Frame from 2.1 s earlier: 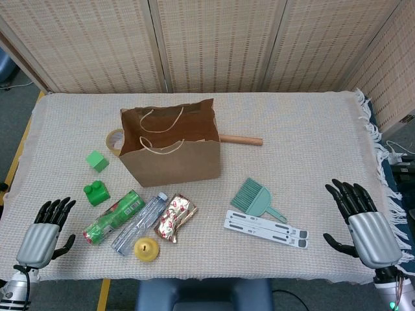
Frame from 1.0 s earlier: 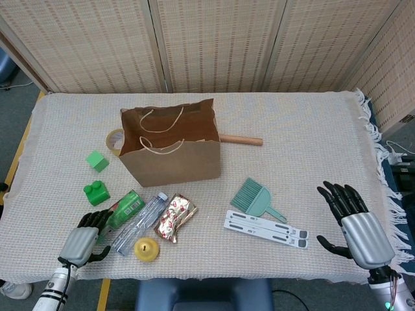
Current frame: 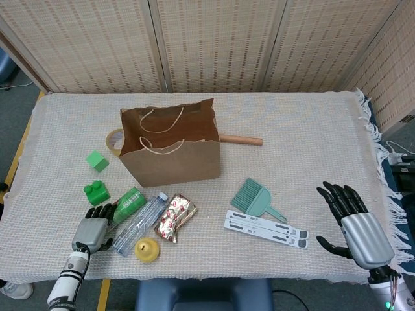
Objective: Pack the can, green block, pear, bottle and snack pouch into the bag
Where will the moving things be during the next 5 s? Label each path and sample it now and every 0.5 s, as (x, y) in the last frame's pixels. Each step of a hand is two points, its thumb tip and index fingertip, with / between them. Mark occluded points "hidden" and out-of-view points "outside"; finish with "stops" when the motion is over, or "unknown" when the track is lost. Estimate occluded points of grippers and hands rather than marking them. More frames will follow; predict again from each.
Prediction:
green chip can: (117, 215) (117, 213) (92, 199) (85, 163) (134, 119) (174, 132) (180, 126) (181, 124) (186, 124) (184, 122) hidden
left robot hand: (111, 240)/(116, 206) (108, 236)/(111, 204) (88, 223)/(84, 190) (82, 188)/(74, 153) (121, 144)/(125, 106) (163, 146)/(180, 122) (170, 141)/(187, 117) (173, 140)/(190, 117) (182, 139)/(197, 119) (180, 135)/(193, 111) (176, 137)/(189, 113)

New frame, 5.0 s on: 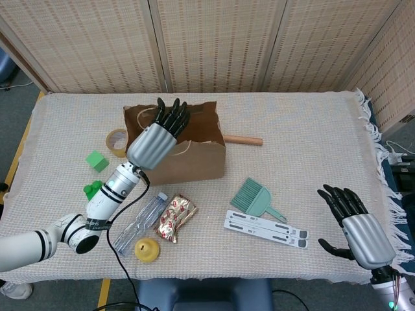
green studded block: (97, 193) hidden (97, 193) (97, 193) (97, 193) (97, 193) (97, 193) (97, 193) (92, 200) (86, 193) (85, 166)
left robot hand: (176, 137)/(189, 113) (126, 137)/(139, 104) (83, 169)/(96, 132) (88, 210)/(101, 178) (99, 214)/(112, 184) (100, 209)/(110, 178) (97, 208)/(105, 178) (96, 208)/(104, 179) (92, 206)/(97, 186) (86, 192)/(88, 178) (81, 162)/(82, 151)
right robot hand: (319, 240)/(318, 190) (318, 243)/(316, 193) (315, 245)/(313, 196) (314, 246)/(311, 197) stops

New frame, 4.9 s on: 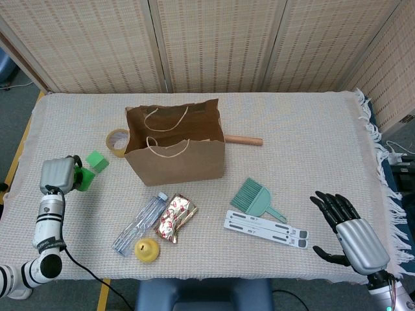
green studded block: (81, 178) (100, 119) (148, 118) (171, 141) hidden hidden hidden hidden hidden hidden hidden
left robot hand: (80, 174)/(80, 162) (88, 117)/(89, 105) (141, 115)/(143, 104) (171, 141)/(172, 111) (150, 130)/(146, 96) (91, 147)/(88, 116) (81, 194)/(86, 161) (102, 241)/(116, 234) (115, 260)/(130, 260) (135, 262)/(156, 262) (142, 259)/(166, 256)

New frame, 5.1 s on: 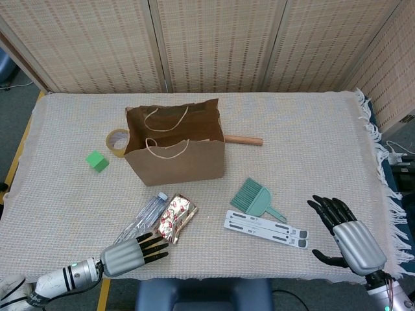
yellow pear: (147, 249) (147, 249) (140, 251) (122, 236) (110, 189) (136, 141) (169, 135) (184, 144) (185, 138) (193, 125) (199, 132)
left robot hand: (143, 258)/(167, 254) (141, 258)/(167, 254) (135, 260)/(154, 258) (121, 249)/(136, 241) (109, 201)/(120, 189) (136, 149)/(146, 135) (171, 143)/(180, 129) (189, 153)/(196, 139) (191, 145)/(198, 132) (198, 132)/(205, 118) (206, 144)/(215, 110)
right robot hand: (313, 251)/(308, 201) (312, 251)/(307, 202) (312, 251)/(308, 202) (312, 252)/(308, 202) (312, 252)/(307, 203) (312, 250)/(307, 202) (314, 248)/(308, 199) (314, 247)/(309, 198) (314, 246)/(311, 197) (316, 243)/(314, 194) (317, 243)/(314, 194)

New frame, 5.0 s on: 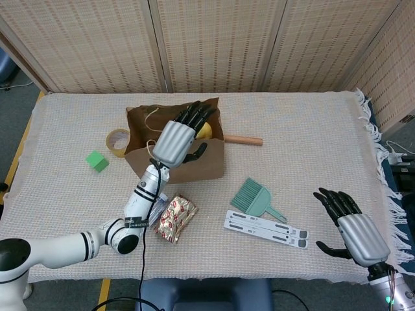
yellow pear: (199, 132) (188, 137) stops
clear plastic bottle: (139, 224) (139, 224) (139, 224) (139, 224) (139, 224) (139, 224) (139, 223) (137, 221) (133, 219) (133, 220) (129, 224)
left robot hand: (206, 144)/(215, 110) (192, 153)/(198, 115) (130, 176)/(135, 143) (100, 208)/(109, 189) (122, 253)/(140, 255) (137, 255)/(161, 261) (137, 244)/(161, 251) (134, 229)/(161, 231) (129, 223)/(158, 217) (126, 222)/(152, 214) (121, 224)/(148, 223)
right robot hand: (317, 243)/(314, 194) (314, 246)/(311, 198) (312, 250)/(307, 202) stops

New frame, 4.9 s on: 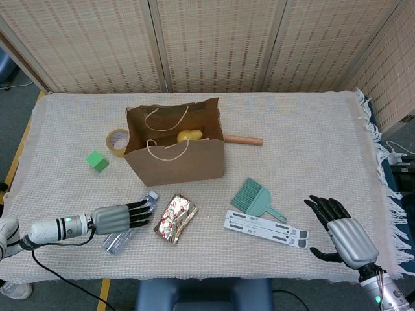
clear plastic bottle: (130, 223) (118, 228) (114, 227) (101, 179) (87, 139) (106, 128) (152, 139) (167, 144) (165, 136) (165, 120) (161, 120)
left robot hand: (122, 224)/(148, 222) (112, 229)/(143, 231) (106, 231)/(130, 232) (98, 189)/(116, 180) (89, 156)/(94, 128) (119, 140)/(116, 114) (159, 153)/(157, 126) (172, 157)/(169, 118) (171, 151)/(165, 108) (170, 139)/(162, 92) (164, 138)/(157, 93)

